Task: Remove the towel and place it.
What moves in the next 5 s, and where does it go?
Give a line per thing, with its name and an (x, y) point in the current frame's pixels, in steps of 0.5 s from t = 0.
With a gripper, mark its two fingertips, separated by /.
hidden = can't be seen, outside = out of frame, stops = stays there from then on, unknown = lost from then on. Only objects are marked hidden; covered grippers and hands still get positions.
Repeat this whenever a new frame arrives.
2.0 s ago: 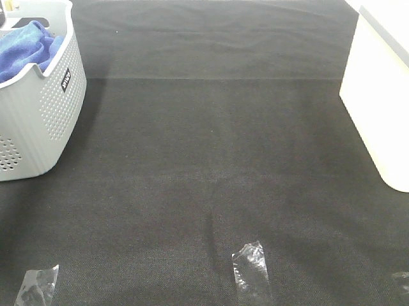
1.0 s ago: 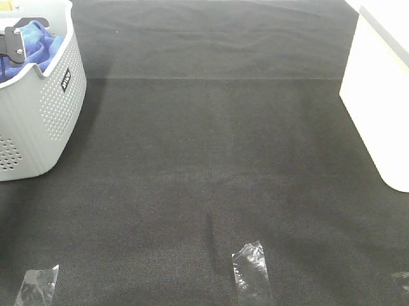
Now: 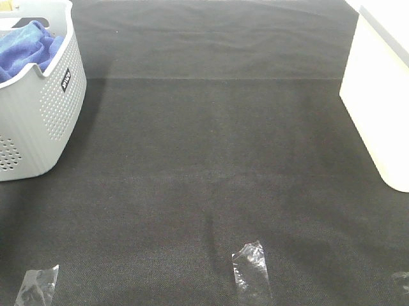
blue towel: (24, 53) (20, 49) (14, 40) (54, 39) (94, 38) (124, 36) (145, 36) (149, 37) (148, 36) (150, 38) (157, 39)
right gripper: outside outside outside outside outside outside (300, 54)/(325, 35) (250, 42)/(266, 25) (215, 60)/(233, 40) (212, 76)/(232, 53) (213, 68)/(224, 59)

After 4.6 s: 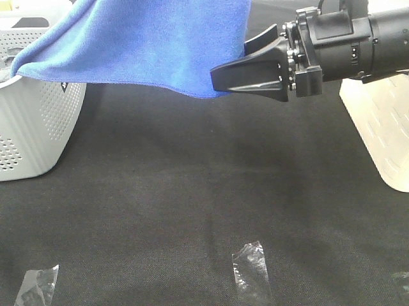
blue towel: (150, 38) (158, 39) (168, 42) (195, 45) (233, 48) (270, 50) (244, 51) (223, 46) (213, 39) (205, 38) (217, 40)
right gripper: (212, 79)/(231, 56) (214, 66)/(222, 59) (228, 64)/(232, 62) outside outside outside outside outside outside outside outside

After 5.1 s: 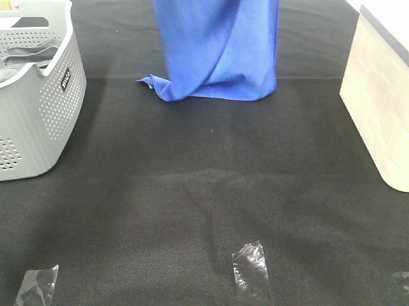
blue towel: (220, 41) (225, 41) (216, 42) (208, 56) (208, 94) (205, 161) (205, 195) (209, 211) (208, 214) stops
left gripper: outside outside outside (79, 35)/(76, 38) (41, 104)/(38, 108) (15, 222)/(12, 226) outside outside outside outside outside
right gripper: outside outside outside outside (378, 66)/(381, 70) (385, 145)/(388, 150) (385, 231)/(388, 235) (385, 302)/(387, 305) outside outside outside

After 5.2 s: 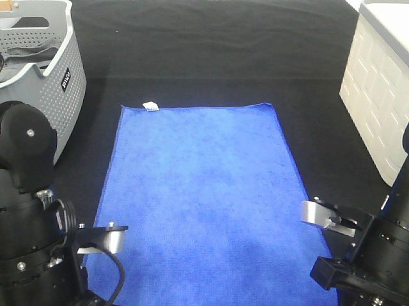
blue towel: (207, 214) (207, 214) (208, 214) (209, 214) (210, 214) (210, 214) (210, 214) (214, 213) (218, 212) stops
left gripper: outside outside outside outside outside outside outside outside outside (198, 170)/(109, 192) (120, 99)/(68, 115)
right gripper: outside outside outside (309, 302)/(348, 305) (312, 299)/(344, 303) (317, 295)/(336, 299) (321, 291)/(329, 295) (297, 268)/(313, 273) (272, 245)/(297, 251) (268, 205)/(301, 210) (285, 134)/(325, 134)

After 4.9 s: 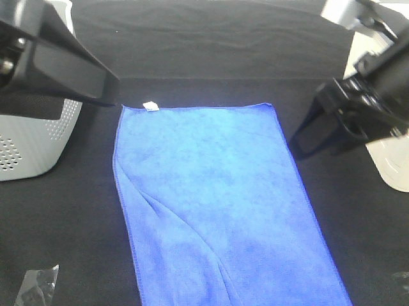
left gripper: (116, 91)/(61, 110) (131, 81)/(87, 92) (149, 69)/(112, 76) (163, 85)/(131, 92) (164, 104)/(133, 111) (152, 112)/(122, 119) (146, 117)/(116, 124) (147, 116)/(117, 124) (149, 115)/(118, 122) (152, 115)/(120, 121) (171, 115)/(140, 120)
right gripper: (294, 152)/(332, 150) (284, 87)/(318, 92) (277, 55)/(307, 64) (265, 71)/(297, 81) (260, 88)/(291, 96) (259, 102)/(289, 109) (262, 110)/(291, 116) (269, 110)/(297, 113) (263, 109)/(290, 113) (256, 108)/(284, 113) (243, 109)/(274, 111)

